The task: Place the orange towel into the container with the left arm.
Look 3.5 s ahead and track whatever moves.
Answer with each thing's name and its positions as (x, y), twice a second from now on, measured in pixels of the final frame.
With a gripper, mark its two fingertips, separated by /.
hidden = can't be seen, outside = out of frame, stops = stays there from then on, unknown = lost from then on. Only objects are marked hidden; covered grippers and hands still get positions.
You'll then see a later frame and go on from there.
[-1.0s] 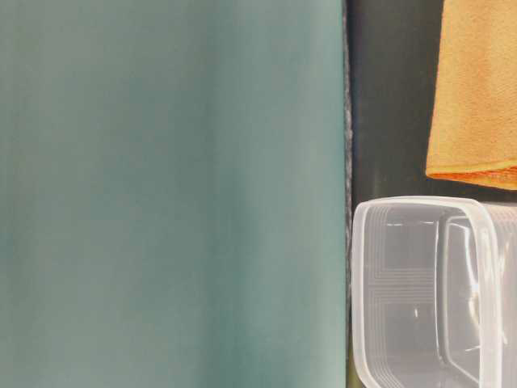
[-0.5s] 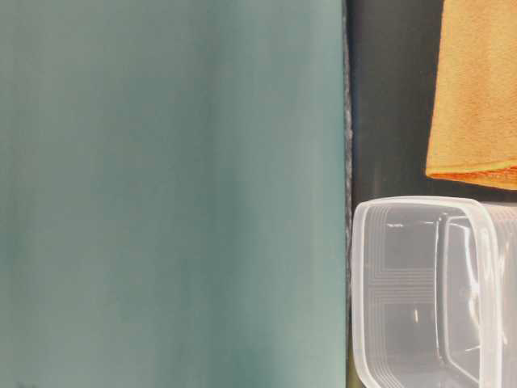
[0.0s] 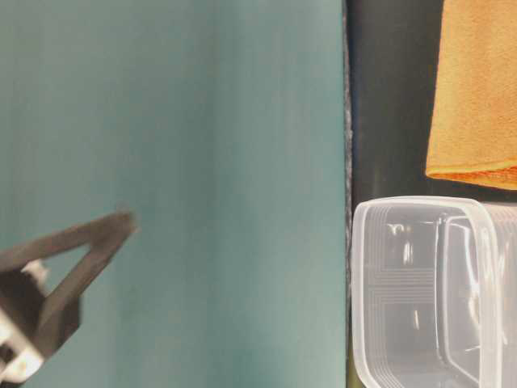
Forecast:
orange towel: (478, 95) (478, 95) (478, 95) (477, 95) (359, 72) (314, 248) (325, 290) (438, 292)
black robot gripper: (134, 221)/(131, 213) (273, 82)/(268, 74) (514, 60)/(511, 52) (514, 64)/(514, 55) (314, 44)/(311, 36) (279, 266)/(277, 258) (294, 319)/(291, 309) (312, 320)/(288, 292)

